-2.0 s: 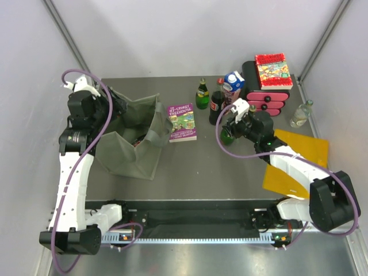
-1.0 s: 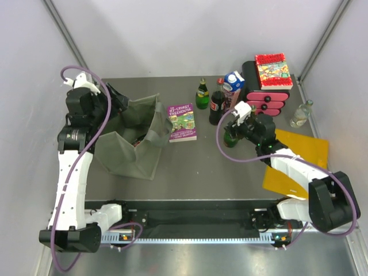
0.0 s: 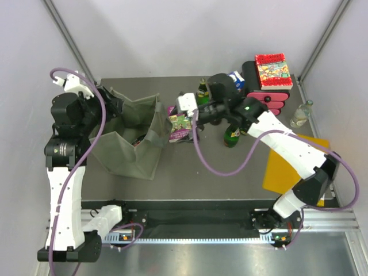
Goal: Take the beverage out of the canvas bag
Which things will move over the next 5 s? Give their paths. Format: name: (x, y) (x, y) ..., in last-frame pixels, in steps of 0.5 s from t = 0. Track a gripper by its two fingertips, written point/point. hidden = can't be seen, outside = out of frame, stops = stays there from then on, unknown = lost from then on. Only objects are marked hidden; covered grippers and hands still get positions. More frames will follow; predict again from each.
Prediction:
grey-green canvas bag: (129, 137) (129, 137) (129, 137) (129, 138) (129, 140) (131, 141) (132, 144) stops
Coca-Cola bottle: (137, 144) (137, 144) hidden hidden (138, 146) (138, 148) stops
robot's left gripper: (106, 106)/(122, 100) (109, 112)/(124, 107) (110, 112)/(125, 107) (113, 117)/(128, 112) (116, 126)/(130, 121) (122, 138)/(136, 133) (125, 141)/(138, 136) (131, 149)/(144, 145) (131, 146)/(144, 143) (131, 141)/(144, 140) (132, 142)/(145, 141)
robot's right gripper: (175, 142)/(170, 116) (150, 158)/(140, 134) (136, 169)/(127, 145) (136, 170)/(131, 161) (137, 177)/(134, 172) (141, 182)/(136, 176) (146, 185)/(141, 180) (150, 188)/(145, 183) (152, 188)/(146, 181) (156, 183)/(149, 173) (160, 174)/(154, 160)

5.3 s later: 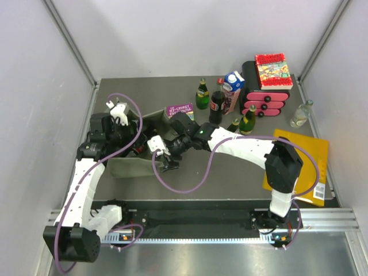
grey-green canvas bag: (136, 144) (135, 142) (135, 141) (134, 138) (133, 136) (132, 136) (130, 135) (130, 135) (131, 135) (133, 132) (135, 131)
robot's left gripper: (132, 137)/(146, 138) (130, 128)/(145, 131) (133, 125)/(147, 128) (142, 128)/(156, 131) (143, 122)/(157, 125) (139, 111)/(154, 115) (138, 126)/(153, 131) (143, 127)/(154, 132) (142, 131)/(152, 135) (142, 127)/(154, 131) (143, 132)/(154, 135)
robot's right gripper: (162, 170)/(156, 157) (157, 164)/(151, 146) (156, 156)/(151, 138) (161, 153)/(156, 134) (165, 152)/(160, 133) (167, 130)/(167, 113) (160, 109)/(164, 96) (159, 106)/(164, 95) (163, 105)/(168, 94) (167, 105)/(173, 95) (167, 105)/(173, 95)

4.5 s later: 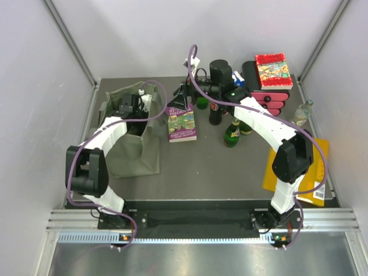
grey-green canvas bag: (133, 132) (135, 131) (136, 131) (134, 132) (133, 134) (134, 135) (135, 139) (137, 142) (136, 142) (135, 141) (131, 141)
robot's left gripper: (142, 127)/(154, 131) (143, 132)/(154, 135) (145, 133)/(148, 134) (145, 126)/(145, 126) (140, 117)/(140, 117) (130, 112)/(141, 113) (118, 117)/(134, 115) (119, 121)/(135, 120) (126, 135)/(140, 133) (120, 118)/(135, 111) (100, 110)/(118, 104)
robot's right gripper: (167, 105)/(173, 95) (167, 105)/(173, 95) (167, 105)/(173, 95) (168, 108)/(174, 97) (166, 108)/(170, 98) (152, 96)/(161, 92) (147, 107)/(150, 106) (157, 127)/(157, 126) (158, 127)/(158, 127) (162, 108)/(165, 86) (141, 157)/(131, 132)

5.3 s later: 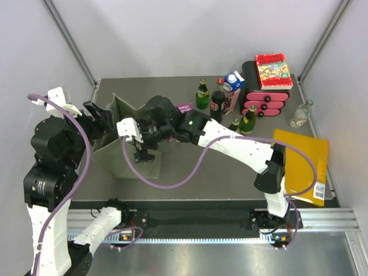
grey-green canvas bag: (129, 141) (133, 144) (137, 152) (139, 156) (138, 155) (139, 153) (140, 150) (137, 148) (137, 148) (133, 145) (133, 143)
robot's left gripper: (92, 116)/(111, 110) (101, 122)/(120, 118) (108, 135)/(126, 132) (117, 148)/(134, 150) (124, 154)/(140, 158) (130, 145)/(145, 152) (134, 141)/(148, 148) (134, 144)/(146, 153) (134, 148)/(147, 157) (134, 146)/(146, 155) (137, 139)/(149, 148)
robot's right gripper: (135, 162)/(129, 138) (147, 174)/(146, 171) (143, 190)/(142, 188) (144, 197)/(143, 195) (148, 202)/(144, 195) (156, 186)/(149, 168) (175, 146)/(173, 127) (169, 119)/(170, 102) (153, 139)/(154, 123) (154, 118)/(154, 118) (156, 112)/(156, 112)

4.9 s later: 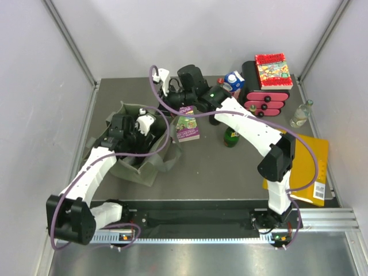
robot's right gripper: (155, 113)/(156, 113) (158, 109)/(158, 108) (160, 107)/(160, 106) (159, 108)/(159, 108) (158, 108)/(158, 107) (157, 108)/(158, 107) (162, 105)/(162, 105) (160, 110)/(163, 105) (163, 114)/(163, 103) (155, 131)/(154, 125) (149, 135)/(150, 127)

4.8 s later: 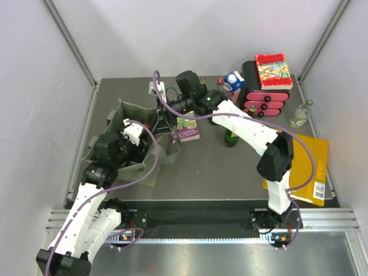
Coca-Cola bottle: (139, 148) (139, 148) (139, 148) (138, 148) (138, 148) (138, 148) (138, 147) (139, 145) (142, 139) (149, 127) (155, 114)
robot's left gripper: (135, 141)/(146, 147) (134, 141)/(146, 148) (134, 141)/(146, 148) (133, 141)/(145, 147) (132, 141)/(144, 146) (132, 141)/(144, 146) (132, 141)/(145, 145) (124, 127)/(141, 132) (112, 128)/(131, 133) (105, 130)/(125, 131) (107, 129)/(126, 130)
robot's right gripper: (151, 135)/(151, 128) (145, 133)/(146, 125) (141, 133)/(142, 124) (141, 138)/(142, 127) (138, 139)/(140, 130) (133, 138)/(135, 131) (133, 132)/(134, 129) (134, 131)/(136, 127) (138, 124)/(139, 120) (143, 106)/(145, 102) (146, 89)/(148, 84)

